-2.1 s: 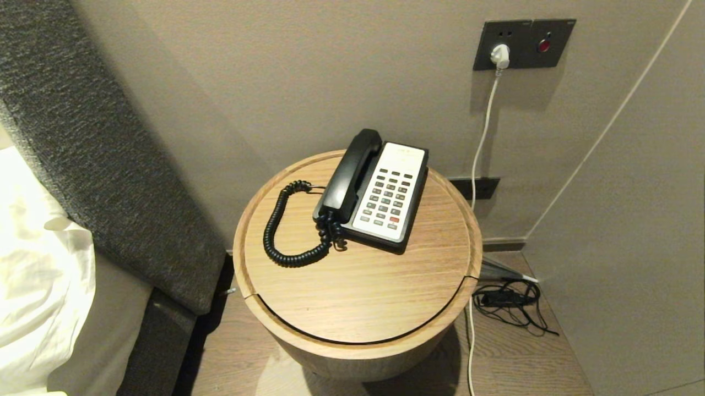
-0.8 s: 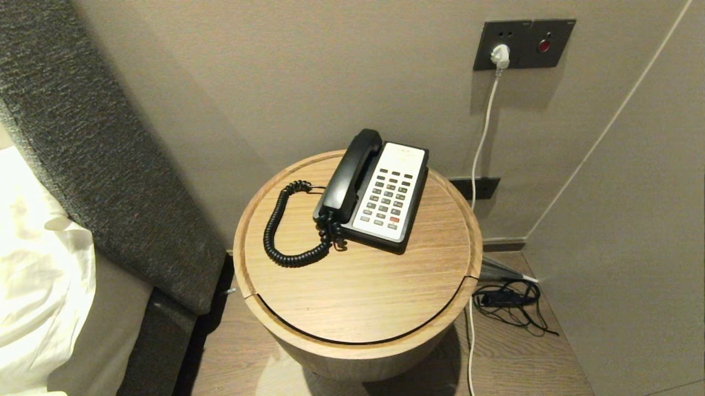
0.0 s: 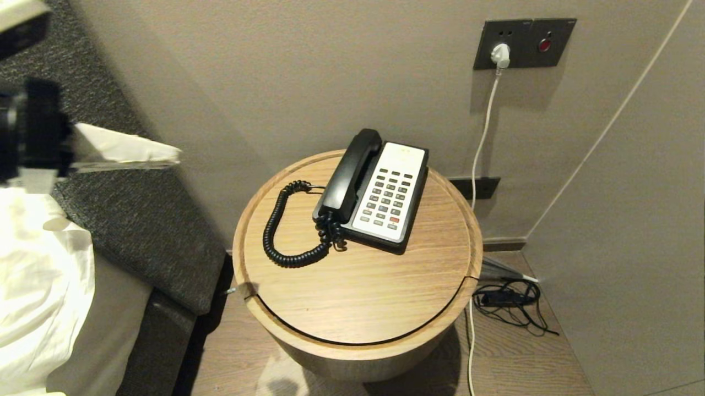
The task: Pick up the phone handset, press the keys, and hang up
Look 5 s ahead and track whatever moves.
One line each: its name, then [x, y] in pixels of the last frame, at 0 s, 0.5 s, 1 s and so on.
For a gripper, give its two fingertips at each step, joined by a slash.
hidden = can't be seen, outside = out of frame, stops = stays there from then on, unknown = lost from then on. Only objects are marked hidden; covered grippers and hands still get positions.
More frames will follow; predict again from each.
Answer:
black phone handset: [349, 176] [349, 176] [349, 176] [349, 176] [348, 176] [348, 175] [347, 175] [343, 173] [343, 172] [307, 156] [267, 138]
robot's left gripper: [177, 155]/[179, 154] [297, 150]/[305, 149] [308, 156]/[345, 161] [314, 157]/[363, 168] [317, 164]/[369, 178] [318, 165]/[370, 180] [326, 170]/[360, 180] [325, 168]/[359, 176] [333, 165]/[352, 170] [327, 152]/[347, 157] [271, 118]/[297, 122]

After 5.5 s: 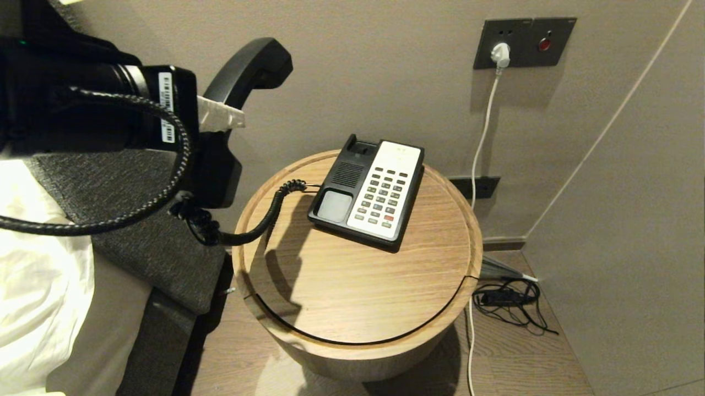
black phone handset: [229, 121] [219, 121] [206, 129] [201, 134] [201, 138] [200, 141] [184, 139] [164, 145] [157, 153] stops
robot's left gripper: [207, 115]/[237, 117] [199, 114]/[228, 114] [186, 123]/[215, 120] [180, 128]/[209, 126] [180, 132]/[209, 130] [179, 137]/[208, 135] [171, 133]/[201, 130] [144, 143]/[174, 139] [140, 148]/[170, 144] stops
robot's right gripper: outside [559, 131]/[560, 132] [410, 168]/[411, 168] [402, 184]/[403, 184] [401, 185]/[402, 185] [398, 191]/[399, 191] [396, 179]/[397, 179] [387, 182]/[388, 182] [383, 191]/[384, 192] stops

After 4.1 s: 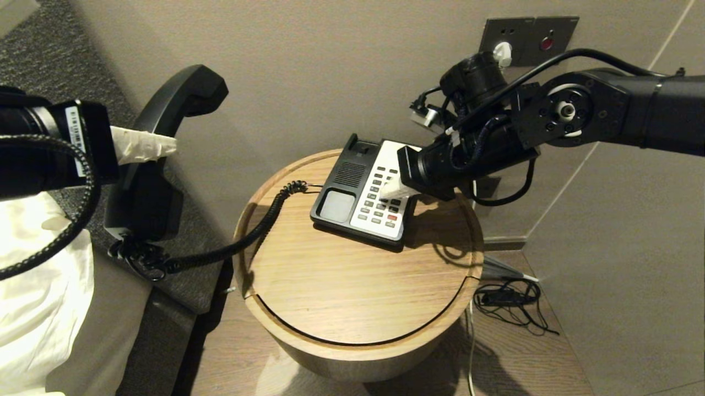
black phone handset: [157, 153] [155, 152] [153, 152] [148, 155] [144, 158] [142, 161] [142, 162] [143, 164] [156, 164] [205, 163] [255, 162]
robot's left gripper: [141, 148]/[171, 145] [140, 150]/[170, 146] [136, 148]/[166, 144] [131, 149]/[161, 145] [126, 154]/[156, 151] [125, 157]/[155, 154] [125, 158]/[154, 154] [125, 160]/[155, 155] [125, 161]/[155, 157] [122, 163]/[152, 159] [183, 152]/[211, 150]
robot's right gripper: [382, 193]/[383, 193] [381, 194]/[382, 194] [386, 194]/[387, 195] [384, 186]/[385, 186] [384, 207]/[386, 207] [384, 212]/[385, 212] [389, 214]/[390, 215] [389, 220]/[390, 220] [391, 219]/[392, 219] [405, 202]/[406, 203] [479, 164]/[480, 165]

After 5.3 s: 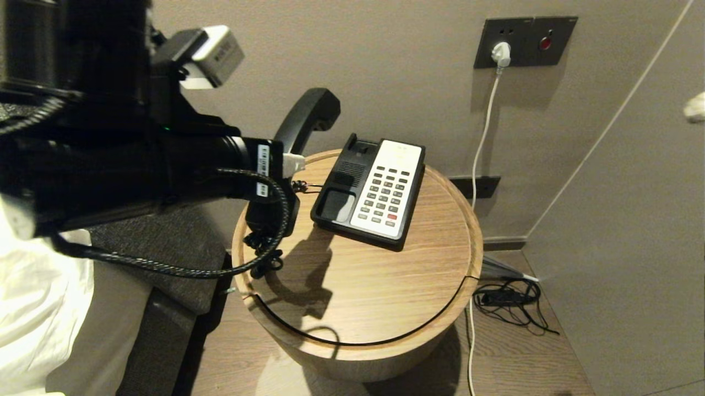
black phone handset: [287, 162] [326, 165] [341, 176] [343, 177] stops
robot's left gripper: [271, 156]/[296, 160] [311, 160]/[334, 165] [330, 166]/[351, 171] [330, 169]/[350, 175] [336, 166]/[356, 171] [334, 167]/[361, 174] [319, 154]/[366, 163] [284, 142]/[293, 143] [163, 127]/[166, 127] [127, 129]/[130, 128] [110, 133]/[113, 133]
robot's right gripper: [693, 108]/[693, 110] outside outside outside outside outside outside outside outside [453, 200]/[455, 200] [401, 224]/[402, 224]

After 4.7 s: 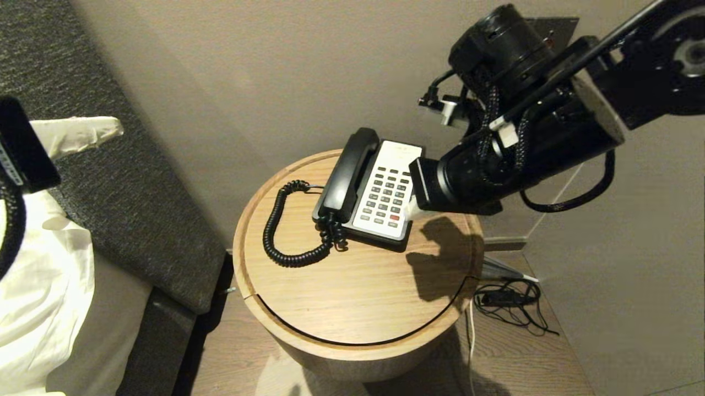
robot's left gripper: [110, 126]/[113, 125] [111, 141]/[114, 141] [114, 148]/[117, 147] [115, 153]/[118, 152] [116, 156]/[119, 155] [115, 158]/[118, 157] [113, 159]/[116, 159] [72, 214]/[76, 213] outside outside outside
robot's right gripper: [408, 215]/[410, 215] [398, 227]/[399, 227] [392, 224]/[394, 224] [393, 219]/[395, 219] [391, 219]/[392, 219] [391, 221]/[392, 221] [414, 201]/[415, 201] [565, 150]/[567, 150] outside outside outside

